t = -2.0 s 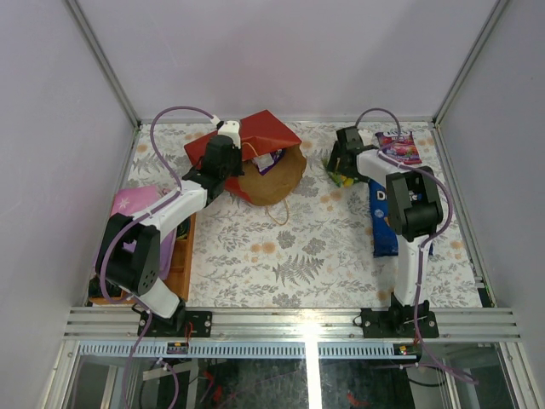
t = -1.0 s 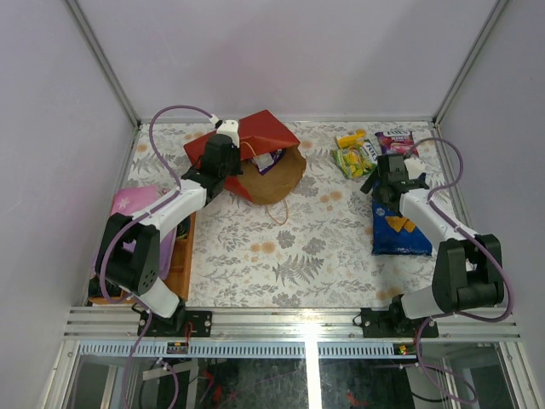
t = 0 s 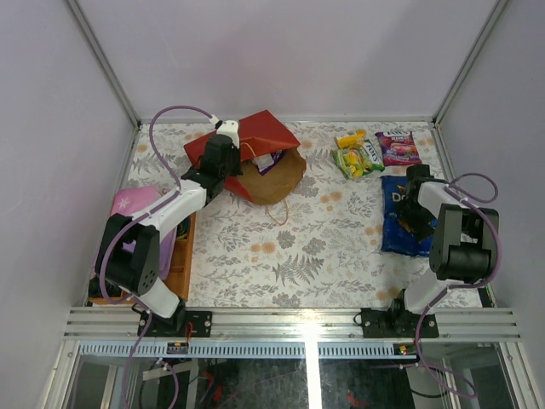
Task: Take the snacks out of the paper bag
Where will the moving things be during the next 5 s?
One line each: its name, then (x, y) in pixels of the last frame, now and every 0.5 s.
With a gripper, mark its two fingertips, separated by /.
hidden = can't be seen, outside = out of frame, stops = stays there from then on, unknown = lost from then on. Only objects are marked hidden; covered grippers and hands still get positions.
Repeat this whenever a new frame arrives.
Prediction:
purple candy packet: (265, 157) (265, 157) (265, 157) hidden hidden hidden (265, 157) (268, 164) (281, 179) (334, 207) (339, 209)
robot's left gripper: (236, 160)/(236, 160) (236, 160)/(236, 160) (238, 161)/(238, 161) (239, 162)/(239, 162) (241, 163)/(241, 163) (243, 164)/(243, 164) (244, 162)/(244, 162) (246, 160)/(246, 160) (249, 151)/(251, 151) (249, 143)/(271, 149) (254, 144)/(269, 149)
robot's right gripper: (404, 220)/(420, 242) (388, 175)/(410, 196) (292, 195)/(315, 199) (259, 170)/(274, 177) (257, 163)/(271, 176) (261, 156)/(272, 172) (264, 162)/(265, 163) (274, 175)/(274, 175) (290, 179)/(290, 179) (336, 199)/(336, 199) (342, 207)/(342, 207)

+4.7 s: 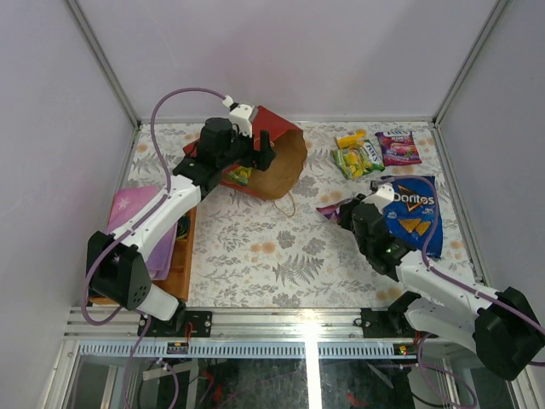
purple candy packet: (339, 210) (339, 209) (342, 205) (342, 203) (338, 204) (339, 204) (343, 200) (350, 196) (352, 197) (353, 200) (353, 203)
robot's left gripper: (251, 146)/(274, 153) (259, 147)/(264, 149) (266, 142)/(266, 142) (267, 146)/(267, 146) (267, 147)/(267, 147) (265, 146)/(265, 146) (262, 147)/(262, 147) stops
robot's right gripper: (342, 205)/(342, 205) (342, 207)/(342, 207) (353, 205)/(353, 205) (341, 221)/(341, 221) (340, 199)/(359, 208) (324, 199)/(342, 203) (334, 195)/(350, 203) (344, 189)/(360, 199) (353, 201)/(366, 210) (354, 209)/(368, 219) (353, 210)/(370, 222)

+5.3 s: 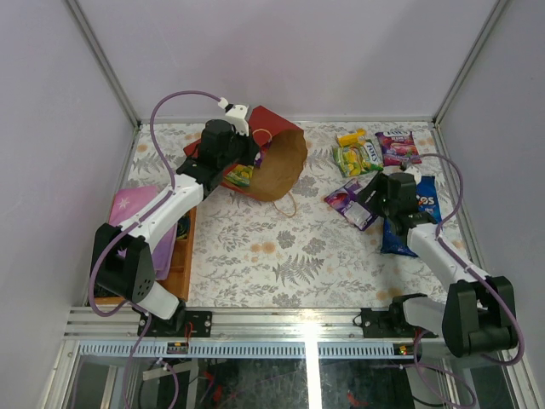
purple candy packet: (252, 155) (252, 155) (252, 155) (252, 155) (252, 155) (252, 155) (252, 155) hidden hidden (262, 189) (278, 217)
robot's left gripper: (259, 147)/(259, 147) (259, 147)/(259, 147) (259, 147)/(259, 147) (259, 147)/(259, 147) (259, 149)/(259, 149) (256, 149)/(256, 149) (255, 149)/(255, 150) (253, 149)/(253, 149) (252, 150)/(252, 150) (251, 154)/(251, 154) (249, 155)/(249, 155)
robot's right gripper: (359, 193)/(374, 203) (356, 221)/(368, 228) (355, 209)/(371, 218) (313, 205)/(333, 205) (266, 197)/(286, 195) (252, 187)/(269, 191) (250, 158)/(266, 170) (247, 150)/(259, 162) (257, 165)/(257, 165) (276, 179)/(276, 179) (305, 166)/(321, 167)

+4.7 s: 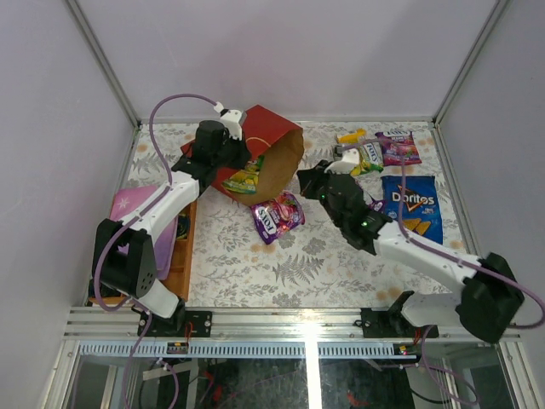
purple candy packet: (278, 216) (278, 217) (278, 217) (278, 217) (296, 206) (316, 194) (326, 176) (320, 159) (318, 155) stops
robot's right gripper: (299, 171)/(299, 171) (294, 190)/(318, 190) (299, 213)/(315, 214) (291, 215)/(295, 216) (301, 212)/(301, 212) (334, 184)/(334, 184) (340, 174)/(340, 174) (329, 147)/(330, 148) (318, 138)/(342, 144) (274, 172)/(299, 171) (244, 175)/(262, 183)

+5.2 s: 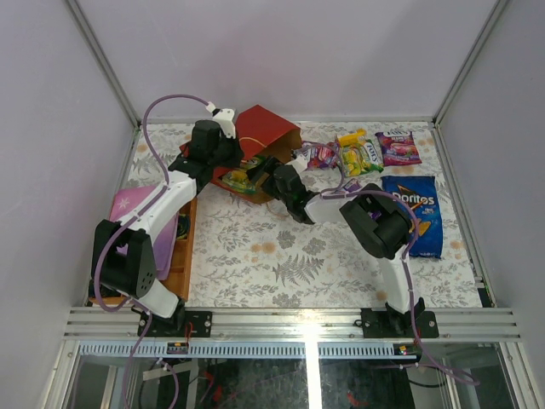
purple candy packet: (354, 205) (354, 205) (354, 205) (354, 205) (354, 205) (354, 205) (354, 205) (354, 205) (357, 201) (360, 193) (360, 193)
green and yellow candy packet: (244, 176) (244, 176) (244, 176) (252, 177) (290, 188) (340, 242) (348, 249) (347, 247) (334, 226) (337, 218) (331, 224)
robot's right gripper: (249, 170)/(265, 182) (249, 173)/(263, 183) (247, 177)/(255, 183) (255, 184)/(255, 184) (300, 184)/(300, 184) (327, 231)/(354, 233) (330, 231)/(359, 230) (332, 249)/(361, 249) (319, 228)/(347, 228) (328, 215)/(355, 220) (320, 225)/(347, 228)

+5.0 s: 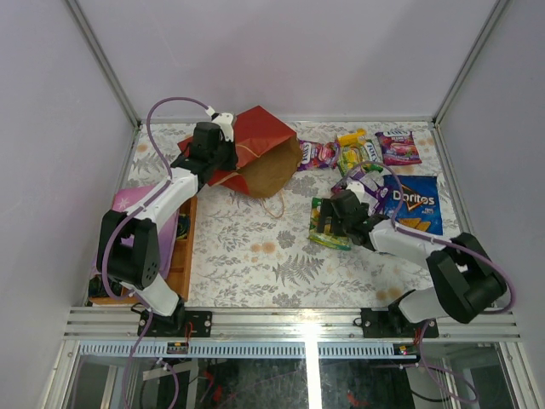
orange snack packet: hidden hidden hidden hidden (233, 169) (231, 169) (237, 176) (255, 189) (294, 210) (298, 205) (301, 190)
robot's right gripper: (320, 225)/(347, 227) (276, 202)/(297, 202) (239, 176)/(252, 183) (243, 170)/(252, 185) (234, 160)/(242, 176) (233, 166)/(237, 173) (239, 178)/(239, 178) (263, 185)/(263, 185) (299, 196)/(299, 196) (298, 186)/(298, 186) (302, 188)/(302, 188)

